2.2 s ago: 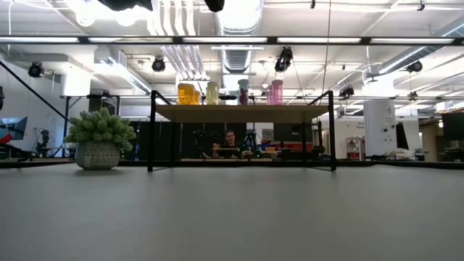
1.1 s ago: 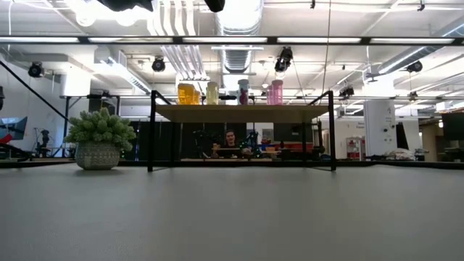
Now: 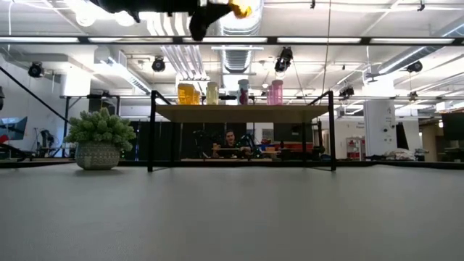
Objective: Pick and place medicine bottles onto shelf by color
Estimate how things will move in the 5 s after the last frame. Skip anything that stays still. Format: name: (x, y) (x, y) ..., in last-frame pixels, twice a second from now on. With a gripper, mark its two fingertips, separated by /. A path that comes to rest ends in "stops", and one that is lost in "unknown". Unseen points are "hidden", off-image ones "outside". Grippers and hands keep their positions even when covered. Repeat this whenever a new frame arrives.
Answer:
large orange medicine bottle: (240, 6) (210, 34) (187, 60) (191, 75) (192, 82) (191, 85) (189, 88) (188, 89) (187, 91) stops
robot's left gripper: outside (194, 34)/(200, 23) (184, 63)/(192, 53) (183, 77)/(193, 71) (191, 77)/(202, 73) (185, 83)/(196, 79) (185, 83)/(196, 79) (185, 83)/(196, 79) (183, 84)/(195, 80) (179, 89)/(190, 86) (181, 94)/(193, 92)
robot's right gripper: outside outside outside/(336, 5) outside/(340, 7) (342, 5)/(339, 23) (337, 36)/(334, 52) (339, 55)/(336, 71) (344, 67)/(340, 85) (343, 74)/(342, 97) stops

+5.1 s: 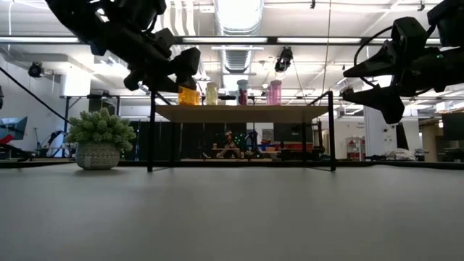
robot's left gripper: (181, 94)/(193, 92) (181, 94)/(193, 91) (182, 94)/(194, 91) (180, 94)/(196, 90) (177, 91)/(197, 86) (178, 79)/(198, 71) (171, 31)/(185, 19) (140, 32)/(150, 19) (132, 54)/(140, 38) (130, 68)/(138, 53) (130, 81)/(138, 68)

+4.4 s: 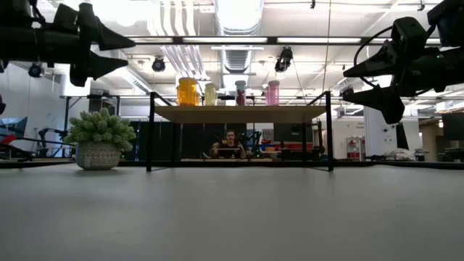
robot's left gripper: (130, 65)/(138, 49) (130, 78)/(138, 64) (131, 85)/(139, 74) (132, 90)/(140, 80) (133, 98)/(142, 90) (134, 112)/(142, 107) (132, 130)/(140, 130) (126, 147)/(133, 153) (120, 161)/(125, 171) (123, 160)/(128, 169) (133, 139)/(141, 142)
robot's right gripper: (343, 77)/(343, 99) (343, 77)/(343, 99) (343, 78)/(343, 99) (343, 78)/(343, 99) (343, 77)/(343, 99) (346, 65)/(344, 88) (355, 39)/(349, 65) stops

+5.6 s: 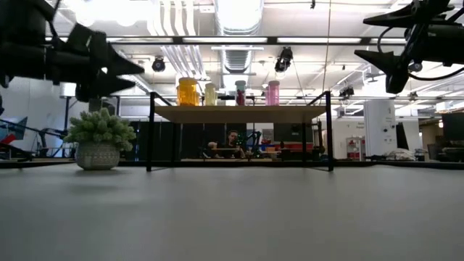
robot's left gripper: (135, 85)/(143, 73) (119, 51)/(123, 30) (109, 38)/(110, 14) stops

